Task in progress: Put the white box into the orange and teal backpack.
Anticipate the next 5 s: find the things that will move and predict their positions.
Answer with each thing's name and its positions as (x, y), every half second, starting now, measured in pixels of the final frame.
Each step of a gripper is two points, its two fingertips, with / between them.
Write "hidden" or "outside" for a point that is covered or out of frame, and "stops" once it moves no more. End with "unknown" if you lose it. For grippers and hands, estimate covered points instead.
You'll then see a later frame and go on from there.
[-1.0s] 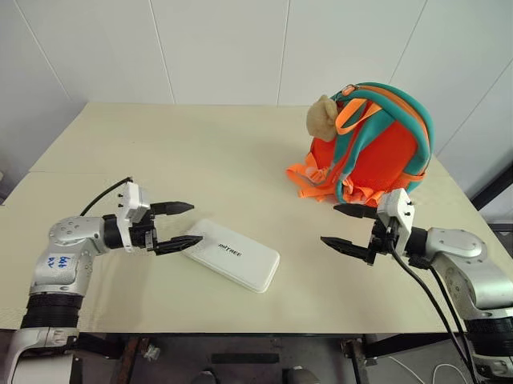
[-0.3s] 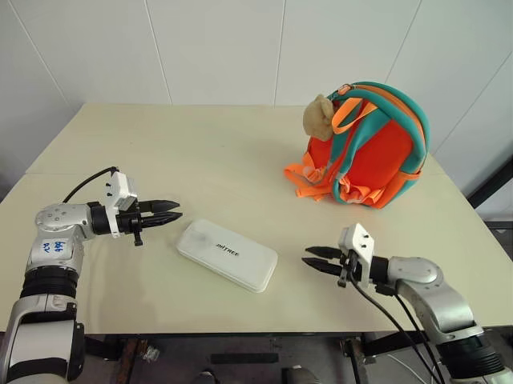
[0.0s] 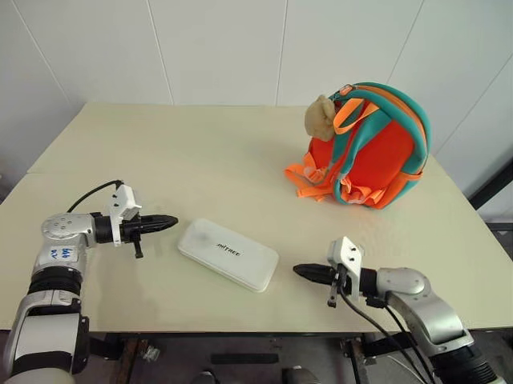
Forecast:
white box: (229, 254) (238, 253) (261, 249) (265, 249) (265, 249) (265, 249) (255, 248) (252, 245) (256, 242) (260, 240) (246, 229)
left gripper: (178, 219)/(179, 221) (197, 229)/(198, 231) (213, 238)/(214, 241) (217, 238)/(218, 241) (201, 233)/(208, 250) (204, 246)/(207, 244) (220, 250)/(228, 246) (228, 242)/(239, 238) (231, 244)/(241, 240) (234, 245)/(244, 242) (224, 240)/(230, 236)
right gripper: (293, 267)/(293, 269) (286, 267)/(285, 269) (310, 248)/(310, 250) (314, 248)/(313, 251) (338, 232)/(325, 254) (323, 242)/(317, 267) (301, 246)/(295, 273) (301, 248)/(297, 276) (317, 228)/(307, 255) (333, 209)/(317, 235) (351, 168)/(325, 189)

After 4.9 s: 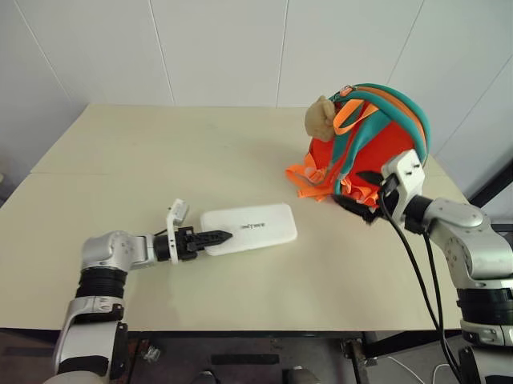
white box: (249, 229) (232, 228) (214, 220) (186, 222) (178, 189) (202, 194) (248, 197) hidden hidden hidden hidden
orange and teal backpack: (370, 146) (364, 143) (353, 138) (307, 174) (313, 204) (313, 208) (314, 206) (316, 208) (312, 208) stops
tan plush zipper charm: (321, 119) (315, 116) (301, 114) (261, 150) (265, 197) (272, 208) (265, 203) (252, 202) (234, 197) (235, 184) (241, 170)
left gripper: (227, 239)/(233, 235) (213, 241)/(218, 237) (199, 234)/(204, 230) (170, 238)/(172, 233) (162, 219)/(165, 211) (178, 219)/(183, 215) (234, 206)/(239, 209) (295, 197)/(297, 206) (273, 184)/(273, 206) (229, 171)/(229, 202) (238, 164)/(241, 186)
right gripper: (355, 174)/(331, 196) (333, 148)/(303, 159) (325, 139)/(299, 145) (294, 176)/(288, 170) (301, 239)/(297, 238) (298, 243)/(294, 242) (294, 244)/(290, 242) (295, 245)/(291, 244) (293, 244)/(289, 243) stops

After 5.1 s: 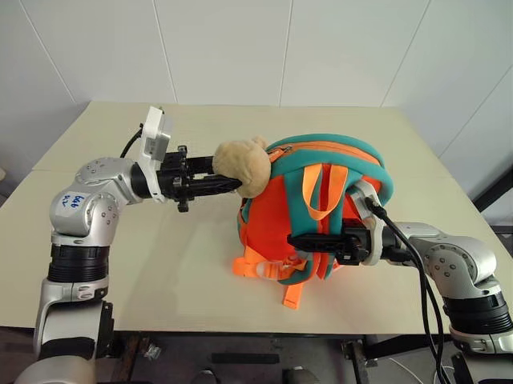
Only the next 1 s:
tan plush zipper charm: (242, 167) (233, 201) (224, 230)
left gripper: (240, 162)/(243, 183) (232, 198)/(234, 215) (221, 224)/(224, 244)
right gripper: (291, 242)/(287, 241) (289, 242)/(285, 242) (297, 251)/(293, 248)

